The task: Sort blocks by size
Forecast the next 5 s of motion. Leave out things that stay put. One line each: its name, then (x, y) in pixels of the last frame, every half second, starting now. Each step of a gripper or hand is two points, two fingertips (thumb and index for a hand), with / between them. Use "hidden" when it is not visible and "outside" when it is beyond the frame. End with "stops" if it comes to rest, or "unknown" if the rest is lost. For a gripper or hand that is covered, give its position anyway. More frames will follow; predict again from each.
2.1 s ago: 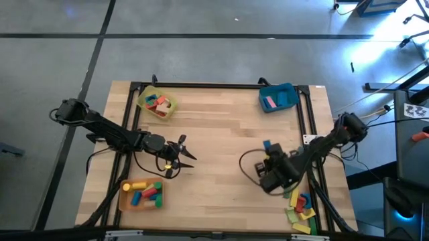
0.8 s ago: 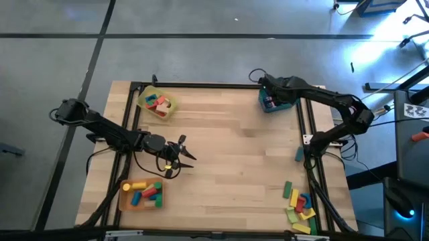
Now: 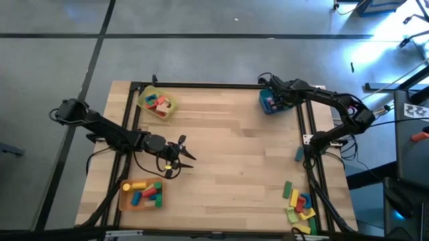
robot's right gripper: (282, 105)/(292, 103) (275, 122)/(286, 118) (276, 161)/(283, 158) (280, 191)/(286, 189) (280, 194)/(293, 192) (278, 192)/(289, 192) (278, 192)/(284, 192) (277, 191)/(279, 190) (267, 171)/(269, 170) (265, 134)/(267, 133) (275, 101)/(278, 100)

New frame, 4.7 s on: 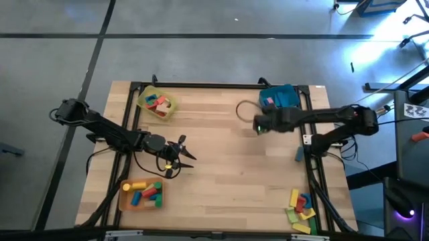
robot's right gripper: (269, 120)/(271, 119) (275, 95)/(277, 94) (277, 96)/(280, 95) (272, 99)/(281, 96) (265, 120)/(272, 116) (280, 156)/(285, 154) (297, 163)/(297, 163) (298, 161)/(298, 161) (298, 159)/(298, 159) (274, 165)/(274, 165) (278, 161)/(278, 161)

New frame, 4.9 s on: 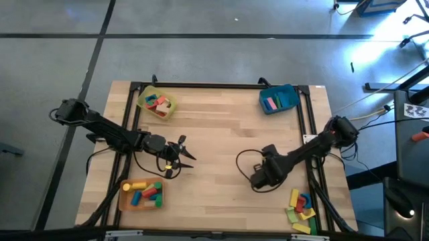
robot's right gripper: (274, 162)/(274, 162) (266, 164)/(272, 163) (261, 162)/(272, 162) (264, 162)/(268, 162) (264, 158)/(268, 158) (267, 136)/(271, 135) (273, 104)/(277, 103) (271, 99)/(275, 98) (267, 104)/(276, 100) (266, 121)/(276, 114) (267, 162)/(277, 155)

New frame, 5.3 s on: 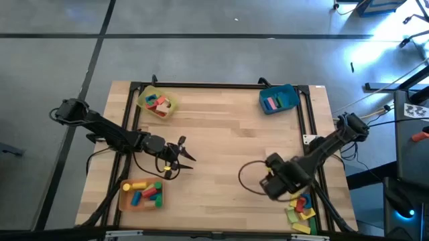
passerby's hand: outside outside outside outside outside outside (9, 20)/(17, 25) (34, 39)/(42, 42) (52, 112)/(59, 113) (24, 165)/(32, 162) outside
robot's right gripper: (272, 177)/(280, 171) (280, 198)/(280, 198) (294, 202)/(294, 202) (289, 198)/(289, 198) (278, 189)/(278, 189) (278, 192)/(285, 192) (273, 188)/(286, 188) (275, 188)/(281, 188) (274, 186)/(279, 185) (272, 171)/(277, 170) (268, 144)/(272, 142)

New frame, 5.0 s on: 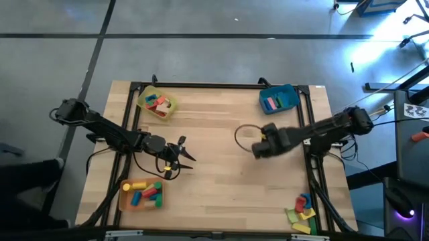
robot's right gripper: (268, 144)/(272, 142) (272, 114)/(276, 113) (269, 98)/(273, 97) (265, 102)/(274, 98) (257, 115)/(267, 110) (254, 160)/(261, 151) (271, 193)/(276, 183) (292, 217)/(296, 206) (290, 214)/(292, 202) (291, 211)/(292, 206) (285, 209)/(286, 207)

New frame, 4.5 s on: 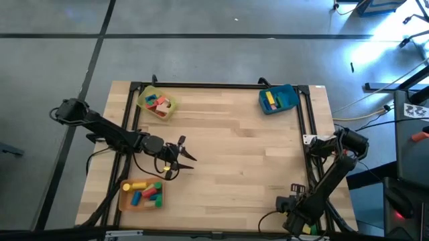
light green arch block: hidden hidden (241, 177) (219, 158) (194, 129) (177, 111) (160, 98) (164, 104) stops
passerby's hand: outside outside outside outside outside outside (52, 132)/(58, 139) (47, 77)/(51, 85) (63, 52)/(67, 61) (68, 19)/(73, 24) outside
robot's left gripper: (197, 161)/(194, 168) (197, 159)/(195, 165) (192, 160)/(189, 166) (177, 151)/(175, 157) (174, 146)/(171, 153) (172, 143)/(169, 150) (172, 142)/(170, 150) (173, 143)/(170, 150) (173, 143)/(170, 150) (175, 146)/(172, 153) (183, 150)/(180, 157)
robot's right gripper: (291, 211)/(292, 206) (285, 209)/(286, 207) (258, 188)/(259, 186) (222, 156)/(223, 155) (198, 126)/(199, 124) (179, 105)/(180, 104) (164, 96)/(166, 95) (163, 99)/(168, 94) (171, 92)/(178, 84) (199, 112)/(204, 102) (230, 156)/(235, 145)

